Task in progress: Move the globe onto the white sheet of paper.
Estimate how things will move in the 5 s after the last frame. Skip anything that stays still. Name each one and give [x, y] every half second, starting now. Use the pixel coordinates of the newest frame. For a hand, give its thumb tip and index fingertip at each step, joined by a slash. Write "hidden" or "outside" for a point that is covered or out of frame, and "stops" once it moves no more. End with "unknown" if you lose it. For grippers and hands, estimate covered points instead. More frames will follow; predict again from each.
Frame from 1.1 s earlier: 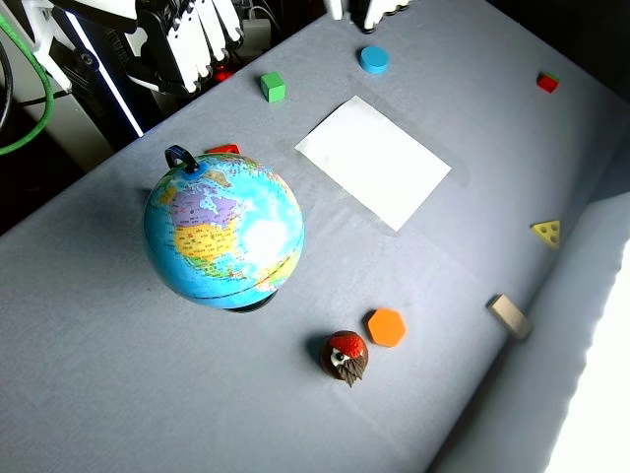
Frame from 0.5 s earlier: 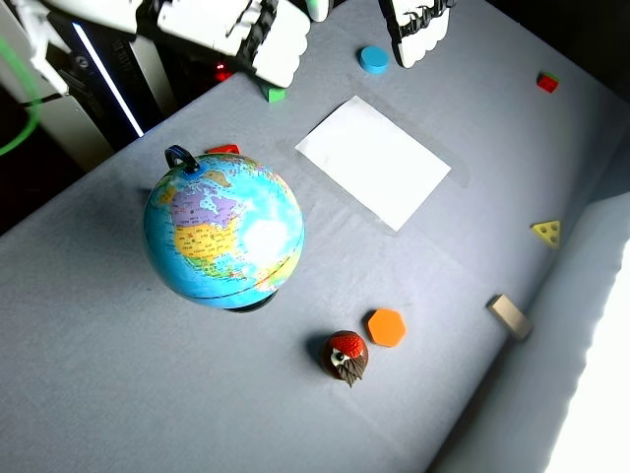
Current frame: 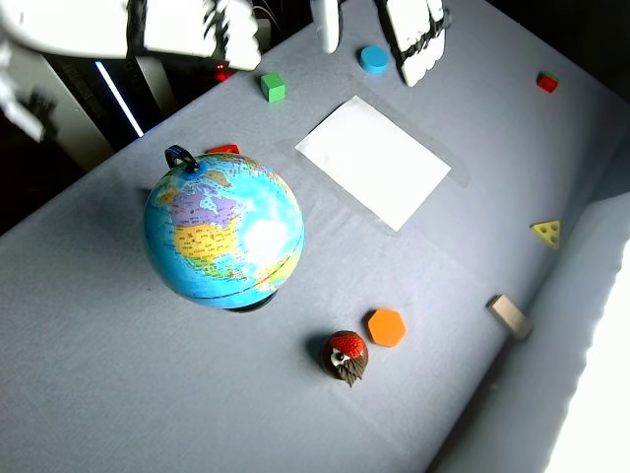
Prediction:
globe on black stand: [223, 230] [223, 230] [223, 230] [223, 230] [226, 228] [247, 221] [272, 212] [332, 169] [368, 143] [397, 121] [401, 117]
left robot hand: [202, 12]/[251, 14] [89, 4]/[136, 14] [53, 112]/[104, 120] [84, 219]/[144, 229] [141, 242]/[195, 257] [179, 244]/[228, 259] [213, 240]/[258, 254] [273, 204]/[311, 219] [306, 176]/[340, 191] [329, 153]/[360, 169] [310, 147]/[346, 166]
right robot hand: [329, 51]/[409, 85] [282, 95]/[348, 126] [293, 109]/[356, 133] [293, 109]/[355, 135] [297, 110]/[359, 135] [297, 110]/[358, 135] [296, 110]/[357, 136] [295, 106]/[355, 132] [295, 106]/[355, 130] [289, 105]/[349, 128] [264, 101]/[324, 131]

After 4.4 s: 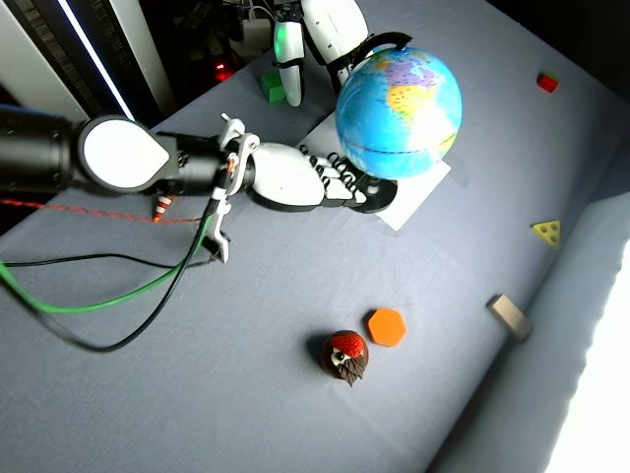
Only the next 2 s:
left robot hand: [333, 154]/[362, 169] [314, 148]/[349, 167] [295, 143]/[336, 164] [259, 131]/[298, 167] [211, 113]/[244, 174]
right robot hand: [294, 105]/[354, 128] [269, 101]/[329, 130] [243, 97]/[304, 132] [226, 95]/[278, 129] [213, 93]/[253, 122]

